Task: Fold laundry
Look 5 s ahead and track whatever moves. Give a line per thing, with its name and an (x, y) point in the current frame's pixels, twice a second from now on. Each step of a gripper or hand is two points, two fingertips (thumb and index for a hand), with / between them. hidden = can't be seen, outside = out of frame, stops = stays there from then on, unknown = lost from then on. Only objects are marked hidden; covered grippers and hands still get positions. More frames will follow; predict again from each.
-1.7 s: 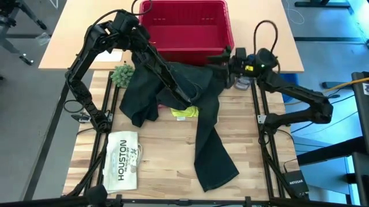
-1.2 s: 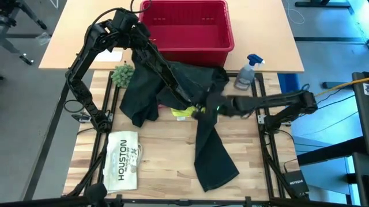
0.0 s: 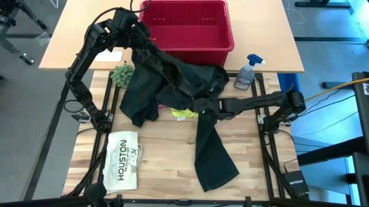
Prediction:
dark blue jeans: (183, 109) (184, 103) (184, 99) (185, 99) (185, 98) stops
hand on the left: outside outside outside (126, 192)/(122, 184) outside (111, 197)/(105, 189) outside (134, 188)/(129, 179) (121, 180)/(116, 170) (119, 171)/(112, 161) (129, 168)/(122, 158)
hand on the right: outside outside (240, 194)/(247, 187) (237, 188)/(244, 180) (242, 186)/(250, 178) (245, 185)/(253, 177) stops
robot's left gripper: (149, 42)/(149, 42) (151, 41)/(151, 41) (157, 42)/(157, 42) (155, 29)/(158, 33) (144, 40)/(146, 46) (145, 43)/(147, 49) (156, 75)/(157, 78) (166, 36)/(166, 37) (149, 27)/(149, 27) (150, 28)/(154, 29) (158, 30)/(161, 32)
robot's right gripper: (196, 88)/(198, 86) (210, 55)/(210, 55) (221, 40)/(221, 40) (218, 42)/(218, 42) (218, 33)/(218, 33) (219, 32)/(220, 32) (220, 29)/(220, 29) stops

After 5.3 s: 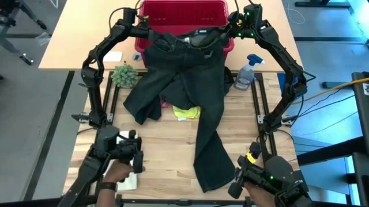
dark blue jeans: (186, 97) (186, 99) (186, 102) (186, 105) (186, 105) (188, 107) (190, 109) stops
hand on the left: (133, 169)/(126, 160) (135, 171)/(129, 162) (131, 187)/(126, 178) (128, 202)/(123, 194) outside outside outside outside outside outside outside
hand on the right: (244, 184)/(252, 176) (246, 193)/(254, 185) outside outside outside outside outside outside outside outside outside
robot's left gripper: (163, 36)/(165, 37) (167, 40)/(167, 40) (164, 46)/(164, 46) (165, 53)/(165, 53) (145, 40)/(146, 40) (144, 65)/(144, 67) (155, 85)/(156, 88) (162, 105)/(162, 107) (168, 110)/(168, 115) (170, 103)/(171, 111) (174, 98)/(174, 105)
robot's right gripper: (218, 28)/(218, 28) (216, 35)/(216, 35) (219, 42)/(219, 42) (221, 50)/(222, 49) (216, 48)/(216, 48) (216, 51)/(217, 51) (216, 46)/(217, 46) (216, 47)/(216, 47) (216, 46)/(216, 46) stops

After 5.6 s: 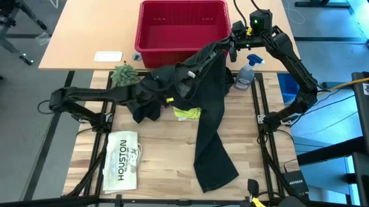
dark blue jeans: (191, 109) (189, 108) (191, 111) (201, 129) (190, 99) (184, 93) (184, 93) (184, 93) (184, 94) (185, 94) (185, 97)
hand on the left: outside outside outside outside outside outside outside outside (107, 202)/(103, 194) (108, 202)/(103, 195) (112, 195)/(107, 187)
hand on the right: outside outside outside outside outside outside outside (246, 202)/(254, 194) (242, 189)/(251, 180) (248, 184)/(257, 175) (244, 175)/(253, 167)
robot's left gripper: (172, 82)/(172, 82) (147, 59)/(147, 59) (129, 77)/(129, 77) (120, 123)/(120, 123) (149, 35)/(149, 35) (143, 35)/(143, 35) (148, 31)/(148, 31) (150, 25)/(150, 25) (148, 27)/(148, 27) (148, 28)/(148, 28) (149, 33)/(149, 33)
robot's right gripper: (215, 45)/(215, 44) (222, 49)/(222, 49) (248, 67)/(247, 66) (292, 96)/(291, 96) (259, 37)/(259, 37) (218, 32)/(218, 31) (212, 32)/(212, 31) (215, 25)/(215, 25) (212, 32)/(212, 32) (216, 28)/(217, 28) (216, 31)/(217, 30)

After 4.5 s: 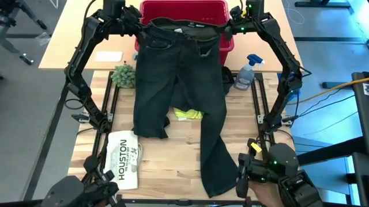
dark blue jeans: (185, 94) (185, 97) (185, 97) (185, 97) (185, 97) (185, 97) (186, 97) (187, 99) (188, 101) (189, 103) (190, 105)
hand on the left: (108, 202)/(103, 195) (112, 195)/(107, 187) (108, 190)/(104, 182) (108, 190)/(104, 182) (108, 190)/(104, 182) (108, 190)/(104, 182) (118, 202)/(113, 194) outside outside outside outside
hand on the right: (248, 184)/(257, 175) (244, 175)/(253, 167) (261, 182)/(268, 171) (241, 183)/(249, 172) (240, 177)/(246, 167) (232, 173)/(240, 164) (223, 181)/(231, 172) (224, 187)/(232, 179) (224, 194)/(232, 185) (225, 200)/(232, 191) (220, 200)/(228, 192)
robot's left gripper: (148, 28)/(148, 28) (149, 33)/(149, 33) (146, 31)/(146, 31) (146, 31)/(146, 31) (146, 31)/(146, 31) (146, 31)/(146, 31) (155, 35)/(155, 35) (183, 44)/(183, 44) (195, 40)/(195, 40) stops
robot's right gripper: (216, 28)/(217, 28) (216, 31)/(217, 30) (221, 32)/(222, 28) (211, 43)/(215, 36) (213, 39)/(217, 31) (205, 39)/(207, 35) (201, 37)/(201, 37) (193, 42)/(193, 42) (190, 45)/(190, 45) (196, 50)/(194, 47) (195, 49)/(194, 46)

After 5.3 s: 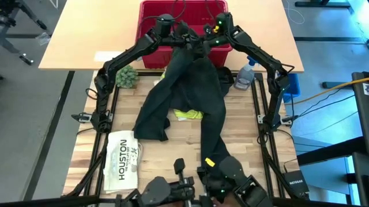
dark blue jeans: (190, 106) (190, 106) (191, 100) (225, 108) (260, 116) (285, 119) (239, 107) (210, 128) (204, 140) stops
robot's left gripper: (202, 42)/(202, 42) (194, 36)/(194, 37) (167, 40)/(167, 41) (140, 52)/(140, 53) (144, 62)/(145, 63) (170, 60)/(170, 61) (171, 78)/(171, 79) (137, 74)/(137, 75) (136, 86)/(136, 87) (145, 109)/(146, 111) (140, 104)/(145, 109)
robot's right gripper: (189, 50)/(190, 46) (189, 41)/(189, 41) (189, 33)/(189, 32) (212, 25)/(211, 24) (303, 74)/(302, 72) (341, 83)/(339, 81) (236, 71)/(236, 69) (178, 91)/(178, 90) (159, 123)/(159, 122) (161, 132)/(161, 131) (161, 132)/(161, 131)

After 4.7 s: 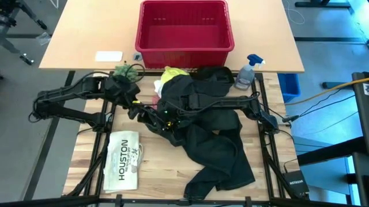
dark blue jeans: (203, 142) (203, 142) (203, 144) (201, 147) (196, 148) stops
robot's left gripper: (144, 107)/(146, 111) (143, 105)/(145, 108) (135, 105)/(135, 105) (129, 100)/(129, 100) (129, 100)/(129, 100) (142, 110)/(142, 110) (154, 142)/(154, 142) (157, 149)/(157, 149) (161, 138)/(161, 138) stops
robot's right gripper: (161, 132)/(161, 131) (161, 133)/(161, 132) (156, 138)/(156, 137) (158, 152)/(157, 151) (157, 164)/(152, 154) (158, 132)/(155, 122) (181, 108)/(179, 100) (174, 90)/(173, 82) (224, 81)/(222, 71) (253, 83)/(253, 73) (237, 96)/(238, 88)

